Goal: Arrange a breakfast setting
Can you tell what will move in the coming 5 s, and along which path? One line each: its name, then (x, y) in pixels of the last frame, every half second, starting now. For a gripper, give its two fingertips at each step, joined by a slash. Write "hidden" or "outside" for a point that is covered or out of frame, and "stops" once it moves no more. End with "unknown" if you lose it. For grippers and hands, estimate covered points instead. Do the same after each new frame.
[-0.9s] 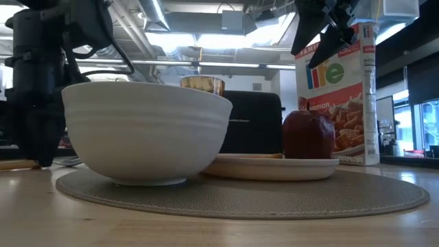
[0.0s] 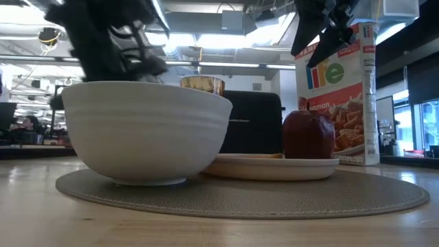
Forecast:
robot's left gripper: (128, 135)/(133, 133) (141, 155)/(145, 154) (141, 156)/(153, 151) (139, 88)/(153, 74) outside outside (107, 19)/(107, 19) (107, 50)/(107, 50) (104, 51)/(104, 51) (99, 51)/(99, 51) (99, 51)/(99, 51)
robot's right gripper: (292, 50)/(310, 62) (293, 51)/(311, 64) (292, 48)/(310, 62) outside/(293, 0) outside outside outside (362, 23)/(362, 23) (358, 40)/(358, 40) (351, 55)/(351, 55) (351, 56)/(351, 56)

